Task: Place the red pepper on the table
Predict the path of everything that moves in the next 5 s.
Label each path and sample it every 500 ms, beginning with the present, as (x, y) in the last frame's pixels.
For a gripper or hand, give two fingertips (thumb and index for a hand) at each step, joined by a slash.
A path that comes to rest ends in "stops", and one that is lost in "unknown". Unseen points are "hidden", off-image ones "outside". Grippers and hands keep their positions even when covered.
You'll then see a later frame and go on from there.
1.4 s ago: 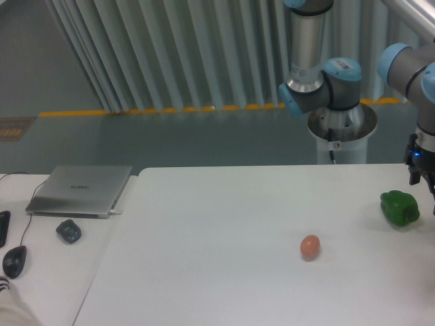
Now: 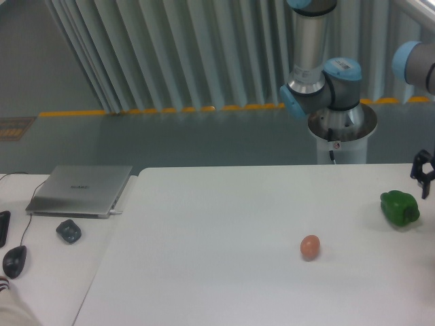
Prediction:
gripper: outside/(428, 196) outside outside outside outside outside outside outside outside (415, 233)/(396, 229) (369, 252)/(352, 246)

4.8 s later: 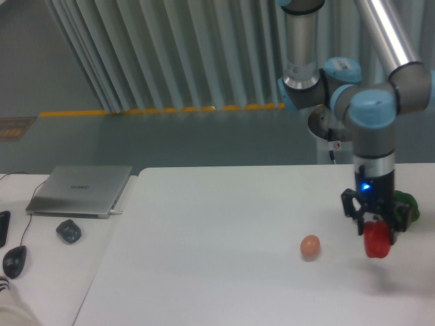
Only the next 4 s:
red bell pepper: (377, 238) (351, 257) (349, 260) (356, 259) stops
human hand: outside outside outside outside (1, 254)/(11, 248) (1, 256)/(8, 248) (5, 255)/(14, 246) (11, 245)/(19, 236) (11, 247)/(17, 236)
gripper: (388, 238)/(370, 233) (362, 260)/(345, 253) (365, 261)/(338, 251) (368, 260)/(335, 247) (378, 251)/(344, 236) (413, 219)/(385, 196) (425, 213)/(404, 185) (431, 223)/(411, 193) (434, 227)/(413, 197)

